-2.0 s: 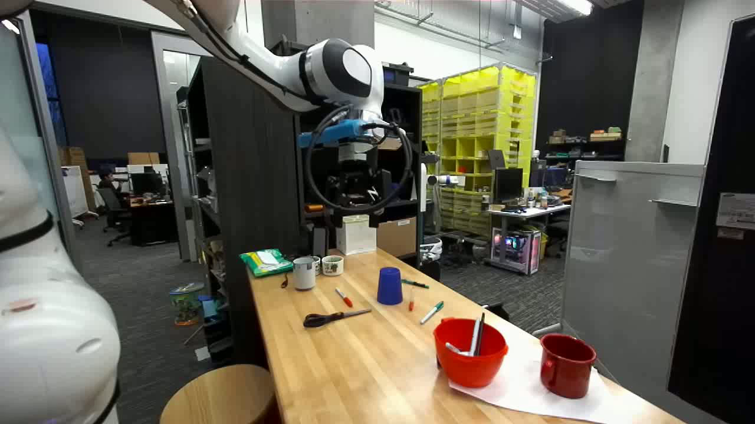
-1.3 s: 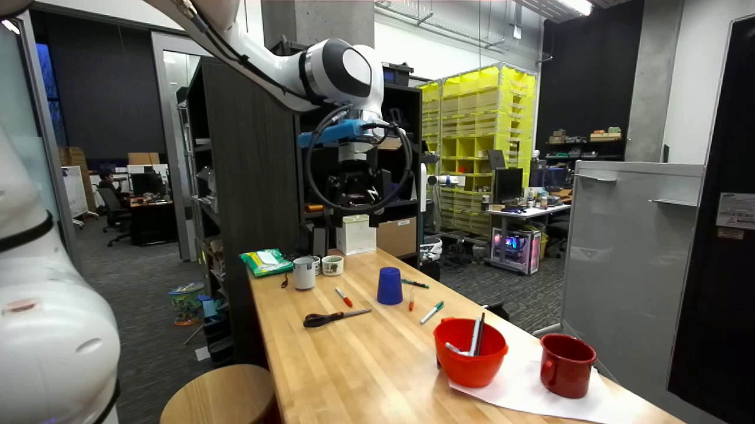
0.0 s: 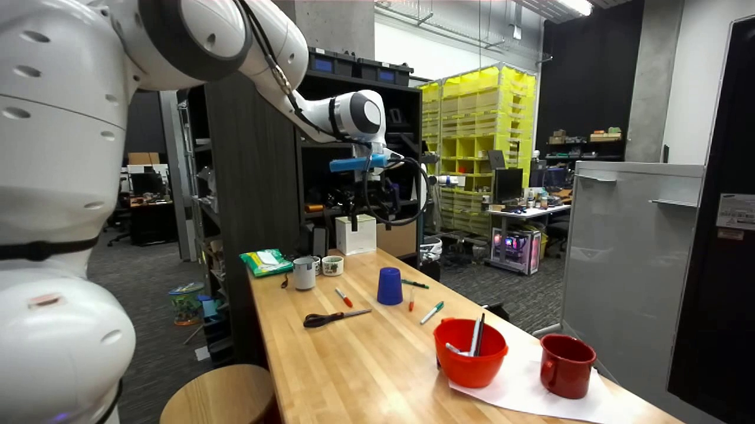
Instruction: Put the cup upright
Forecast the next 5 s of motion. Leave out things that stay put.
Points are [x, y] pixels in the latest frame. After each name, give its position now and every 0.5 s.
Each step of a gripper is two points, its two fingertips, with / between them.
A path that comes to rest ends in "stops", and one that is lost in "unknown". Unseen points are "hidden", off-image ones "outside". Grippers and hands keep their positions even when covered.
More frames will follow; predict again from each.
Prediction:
blue plastic cup: [389, 286] [389, 286] [389, 286] [389, 286] [389, 286] [389, 286] [387, 285] [385, 284] [383, 279] [381, 271] [382, 263]
gripper: [388, 232]/[357, 232] [394, 234]/[365, 235] [396, 233]/[367, 234] [398, 243]/[370, 243] [401, 268]/[373, 267] [400, 276]/[372, 274] [400, 280]/[375, 278] [396, 281]/[375, 280] [392, 277]/[372, 277] [390, 270]/[370, 270] [390, 258]/[370, 259]

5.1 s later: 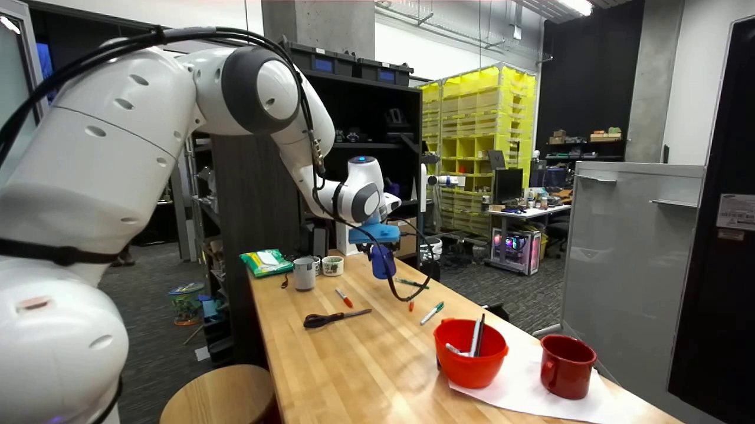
blue plastic cup: [383, 261] [383, 282] [379, 289] stops
gripper: [392, 258]/[372, 259] [392, 280]/[371, 280] [384, 305]/[363, 302] [384, 310]/[356, 308] [383, 310]/[355, 309] [384, 301]/[354, 302] [384, 302]/[355, 303] [384, 305]/[355, 306] [388, 295]/[359, 299] [390, 283]/[362, 288] [390, 284]/[362, 289]

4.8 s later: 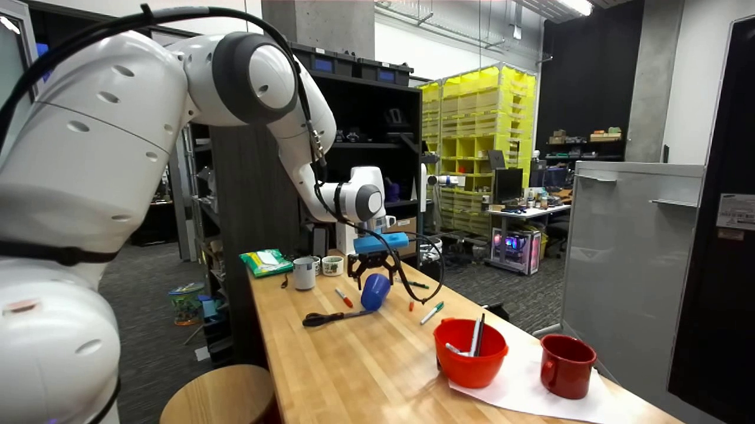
gripper: [391, 284]/[362, 289] [385, 278]/[358, 283] [379, 272]/[357, 277] [385, 271]/[370, 275] [381, 268]/[371, 271] [383, 275]/[374, 277] [382, 280]/[374, 281] [381, 285]/[372, 285] [378, 286]/[373, 285] [375, 283]/[374, 283] [375, 280]/[375, 280]

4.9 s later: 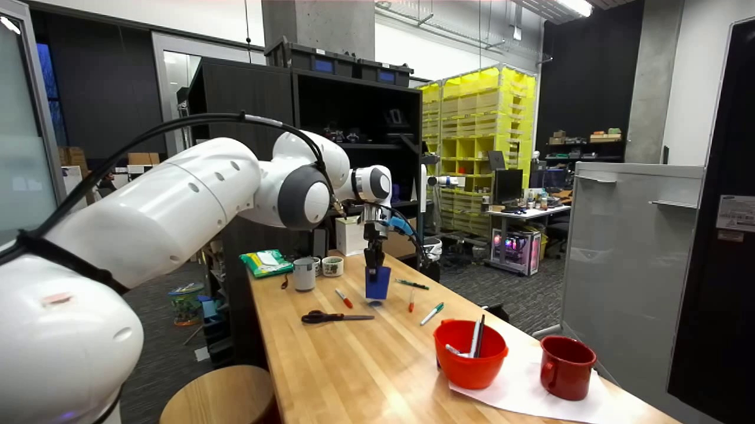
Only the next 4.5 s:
gripper: [374, 281]/[374, 281] [380, 275]/[380, 275] [381, 275]/[380, 275] [383, 276]/[377, 281] [384, 265]/[372, 274] [384, 252]/[370, 260] [384, 241]/[362, 247] [388, 243]/[361, 247] [395, 252]/[367, 253] [397, 257]/[370, 257]

